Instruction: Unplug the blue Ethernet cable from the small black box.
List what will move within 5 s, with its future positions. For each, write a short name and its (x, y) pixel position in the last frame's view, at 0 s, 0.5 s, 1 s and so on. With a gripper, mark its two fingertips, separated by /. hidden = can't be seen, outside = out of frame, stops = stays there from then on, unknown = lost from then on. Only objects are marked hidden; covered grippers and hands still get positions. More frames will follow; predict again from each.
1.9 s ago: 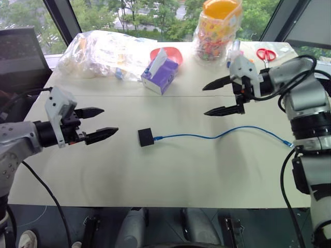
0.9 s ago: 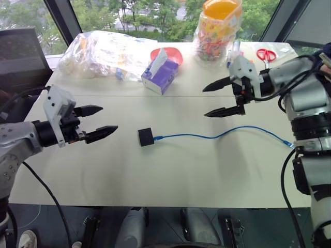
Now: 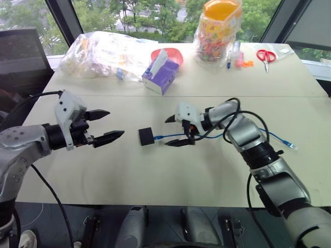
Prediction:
small black box: (146, 137) (146, 137) (146, 135) (148, 106) (147, 99) (141, 100) (141, 99) (141, 102) (136, 104) (138, 108) (145, 108)
blue Ethernet cable: (224, 134) (224, 134) (224, 134) (217, 127) (219, 121) (219, 118) (217, 121) (216, 123) (212, 121) (212, 121) (216, 121)
left gripper: (110, 113)/(125, 131) (110, 116)/(124, 135) (108, 113)/(123, 132) (118, 91)/(130, 118) (127, 77)/(137, 109) (135, 74)/(146, 106) (143, 84)/(151, 107) (146, 92)/(151, 111) (140, 95)/(146, 112) (139, 99)/(146, 117) (138, 101)/(147, 127)
right gripper: (164, 122)/(164, 144) (163, 128)/(162, 142) (163, 134)/(162, 139) (167, 112)/(165, 115) (171, 104)/(168, 107) (170, 104)/(168, 107) (169, 108)/(167, 111) (168, 110)/(167, 114) (163, 108)/(161, 111) (163, 107)/(162, 110) (169, 105)/(168, 108)

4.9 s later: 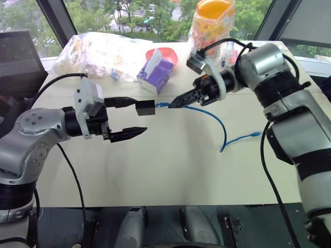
small black box: (145, 107) (141, 108) (142, 111) (144, 118) (139, 123) (131, 120) (126, 117) (128, 115) stops
blue Ethernet cable: (216, 120) (216, 121) (216, 125) (216, 131) (212, 133) (204, 127) (200, 123) (199, 120) (199, 119) (199, 120) (198, 122)
left gripper: (138, 101)/(147, 128) (138, 101)/(147, 120) (143, 107)/(150, 120) (144, 116)/(149, 125) (140, 120)/(144, 129) (133, 117)/(137, 126) (128, 115)/(133, 123) (129, 112)/(135, 122) stops
right gripper: (170, 104)/(168, 107) (169, 106)/(167, 109) (170, 110)/(169, 113) (170, 117)/(168, 121) (165, 118)/(164, 124) (160, 108)/(160, 121) (152, 94)/(152, 113) (144, 93)/(146, 113) (140, 94)/(142, 115) (142, 101)/(143, 108) (143, 99)/(146, 119)

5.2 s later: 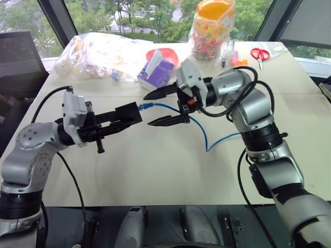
small black box: (129, 114) (130, 118) (130, 118) (130, 118) (130, 119) (130, 120) (128, 122) (136, 105) (144, 108) (148, 117) (152, 126)
blue Ethernet cable: (198, 123) (200, 125) (200, 126) (202, 126) (202, 126) (202, 126) (212, 122) (219, 124) (216, 128) (212, 132) (208, 137)
left gripper: (129, 111)/(136, 121) (131, 115)/(136, 125) (131, 116)/(137, 126) (131, 116)/(137, 126) (130, 117)/(136, 127) (130, 118)/(136, 128) (129, 120)/(134, 130) (138, 105)/(143, 112) (137, 107)/(143, 114) (126, 115)/(135, 123) (115, 123)/(127, 133)
right gripper: (143, 99)/(147, 124) (142, 103)/(147, 124) (142, 107)/(145, 120) (142, 109)/(143, 116) (142, 110)/(142, 116) (142, 111)/(142, 117) (157, 100)/(157, 106) (179, 98)/(178, 102) (188, 95)/(186, 103) (194, 90)/(190, 103) (201, 85)/(194, 104)

